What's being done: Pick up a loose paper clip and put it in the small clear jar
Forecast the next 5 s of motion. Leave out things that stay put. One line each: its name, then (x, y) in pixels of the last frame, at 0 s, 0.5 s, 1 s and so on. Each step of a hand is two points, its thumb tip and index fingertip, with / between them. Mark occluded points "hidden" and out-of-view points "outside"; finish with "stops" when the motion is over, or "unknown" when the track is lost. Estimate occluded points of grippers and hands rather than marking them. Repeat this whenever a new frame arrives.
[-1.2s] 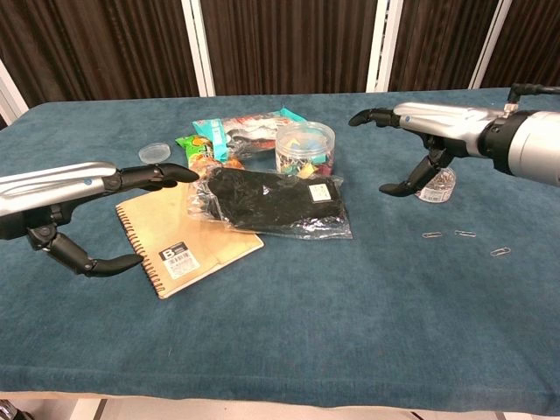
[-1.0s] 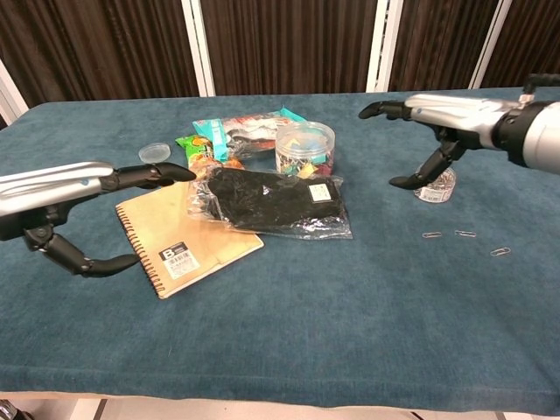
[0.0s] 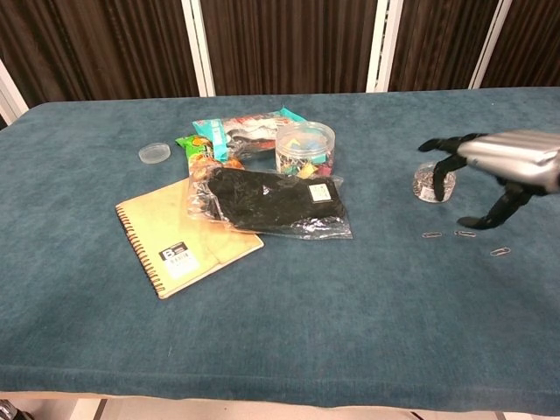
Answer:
silver paper clip: (431, 234) (431, 234) (431, 234) (431, 234) (431, 234) (431, 234) (432, 236) (434, 237) (435, 194) (433, 162) (434, 177)
right robot hand: (458, 220)/(439, 199) (442, 236)/(430, 217) (437, 240)/(429, 226) (437, 240)/(433, 231) (439, 239)/(434, 230) (436, 237)/(432, 232) (436, 238)/(433, 233) (436, 240)/(434, 235) (433, 198)/(434, 192) (430, 165)/(432, 159) (437, 171)/(433, 164)

